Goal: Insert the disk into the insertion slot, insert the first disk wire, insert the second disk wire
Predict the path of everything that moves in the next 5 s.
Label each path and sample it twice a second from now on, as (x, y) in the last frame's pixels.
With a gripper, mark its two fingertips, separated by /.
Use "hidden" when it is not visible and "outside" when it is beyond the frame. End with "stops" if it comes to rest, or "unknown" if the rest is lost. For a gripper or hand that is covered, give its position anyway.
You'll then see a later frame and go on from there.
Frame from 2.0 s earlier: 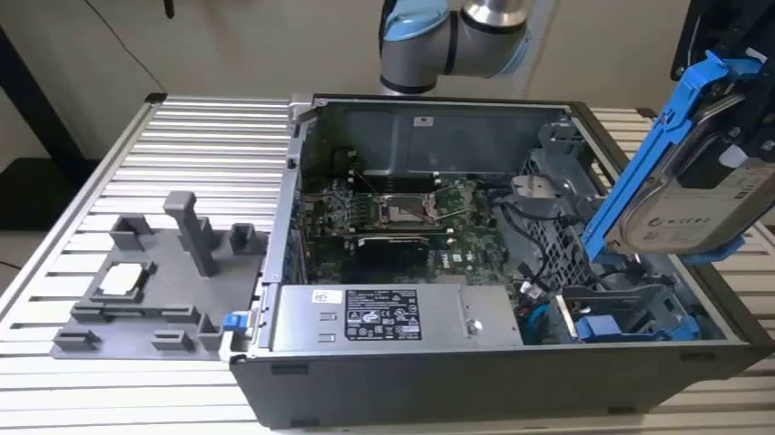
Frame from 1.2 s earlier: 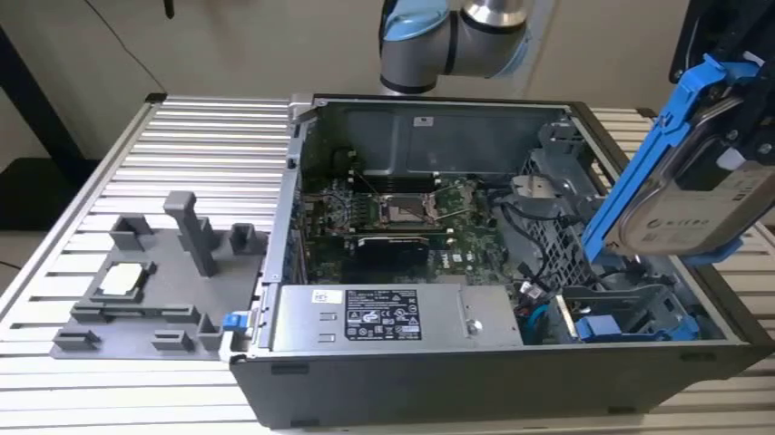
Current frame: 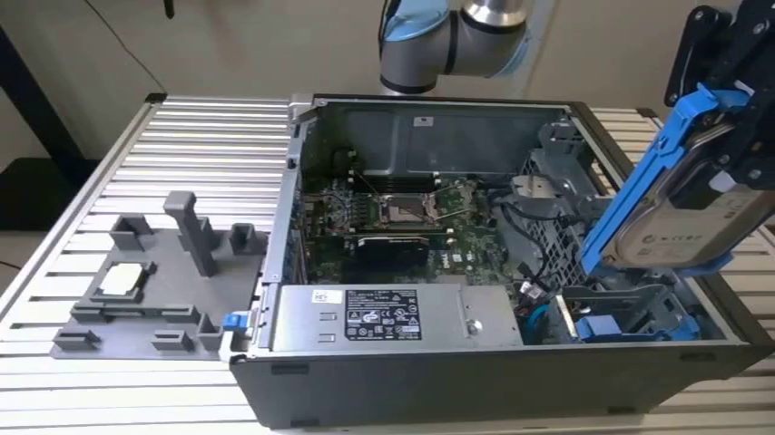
hard disk in blue caddy: (700, 192) (696, 200) (692, 206) (688, 211) (684, 217) (680, 225) (674, 235) (667, 247) (662, 254) (656, 263) (652, 270)
gripper: (667, 179)/(687, 202) (663, 186)/(683, 209) (662, 193)/(682, 216) (661, 197)/(679, 220) (655, 202)/(673, 224) (651, 210)/(669, 232) (647, 219)/(664, 242) (643, 228)/(659, 251) (641, 235)/(657, 258) (636, 243)/(651, 265) (631, 249)/(645, 272)

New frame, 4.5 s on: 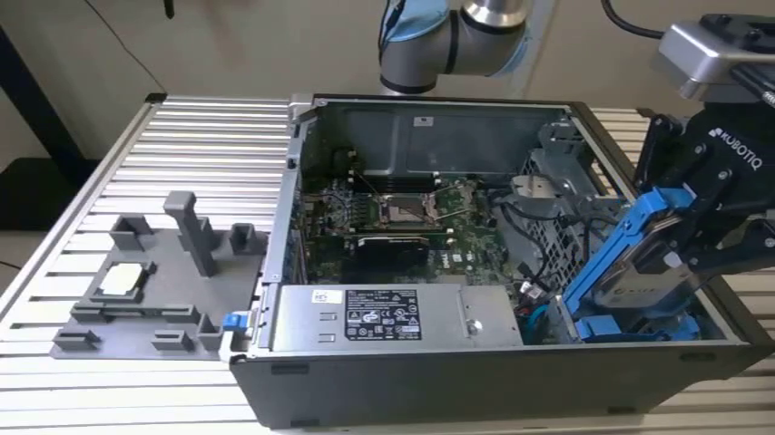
hard disk in blue caddy: (656, 263) (652, 270) (648, 276) (645, 281) (642, 285) (633, 297) (623, 309) (612, 322) (605, 330) stops
gripper: (636, 243)/(651, 265) (631, 249)/(645, 272) (626, 256)/(640, 278) (621, 262)/(634, 284) (618, 266)/(631, 288) (618, 267)/(631, 289) (615, 262)/(634, 293) (614, 256)/(639, 297) (622, 246)/(648, 288) (626, 242)/(653, 283) (638, 235)/(664, 275)

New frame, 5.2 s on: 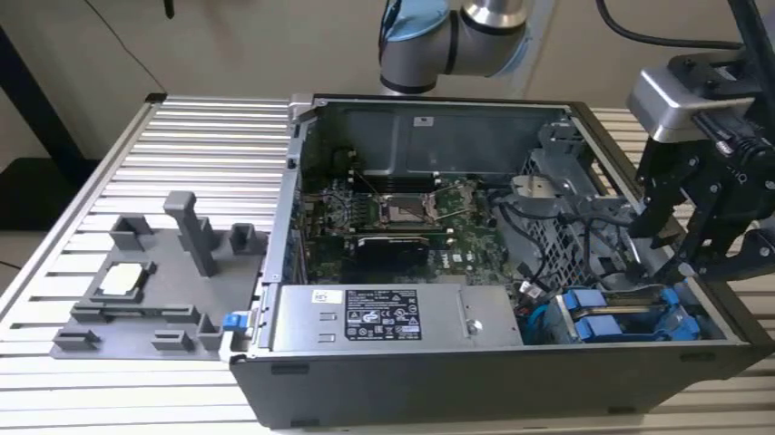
gripper: (643, 232)/(670, 272) (643, 231)/(672, 271) (647, 229)/(677, 268) (652, 228)/(683, 268) (650, 221)/(681, 260) (647, 217)/(677, 256) (647, 215)/(677, 252) (653, 215)/(684, 252) (658, 223)/(691, 260) (656, 221)/(689, 257) (654, 219)/(687, 254)

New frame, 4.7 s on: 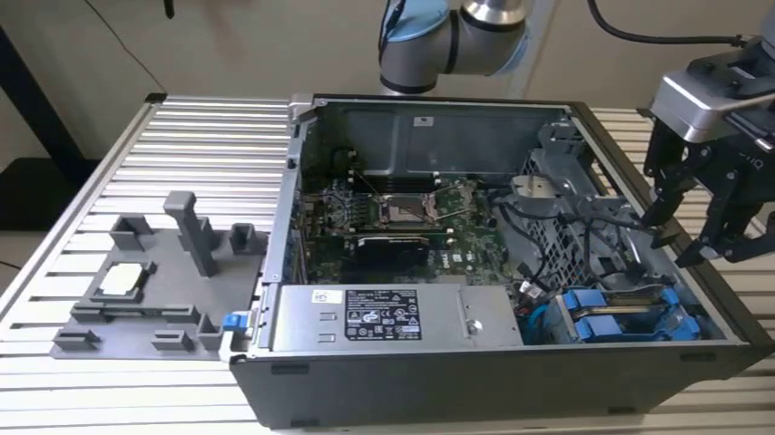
gripper: (655, 219)/(688, 255) (654, 219)/(687, 254) (655, 221)/(684, 252) (658, 225)/(679, 248) (662, 229)/(676, 244) (662, 228)/(676, 244) (664, 231)/(674, 242) (664, 235)/(672, 242) (658, 239)/(665, 246) (656, 243)/(663, 251) (652, 248)/(658, 255)

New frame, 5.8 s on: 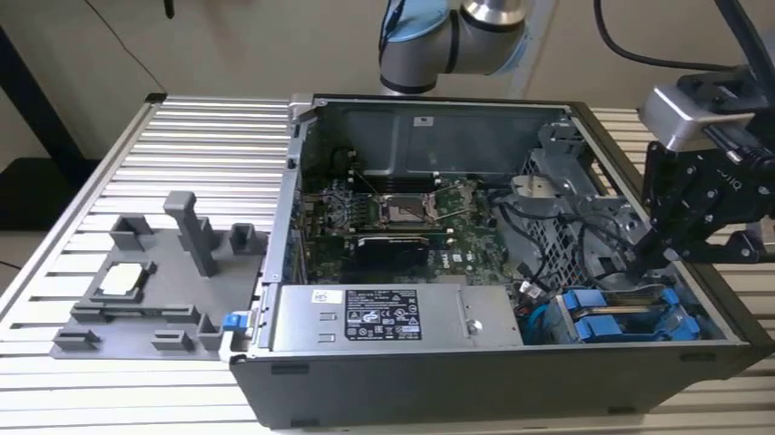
gripper: (648, 251)/(654, 259) (653, 253)/(658, 261) (653, 254)/(659, 262) (652, 255)/(658, 263) (651, 261)/(657, 269) (650, 267)/(656, 275) (649, 271)/(654, 280) (649, 274)/(654, 282) stops

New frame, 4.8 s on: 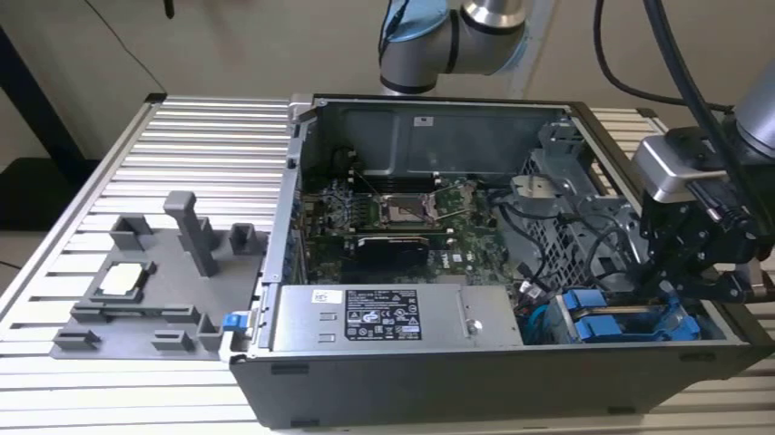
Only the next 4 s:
gripper: (648, 279)/(653, 287) (647, 280)/(652, 288) (645, 282)/(651, 290) (644, 284)/(649, 292) (644, 283)/(649, 292) (642, 280)/(651, 295) (649, 272)/(658, 287) (662, 257)/(672, 272) (671, 247)/(682, 262)

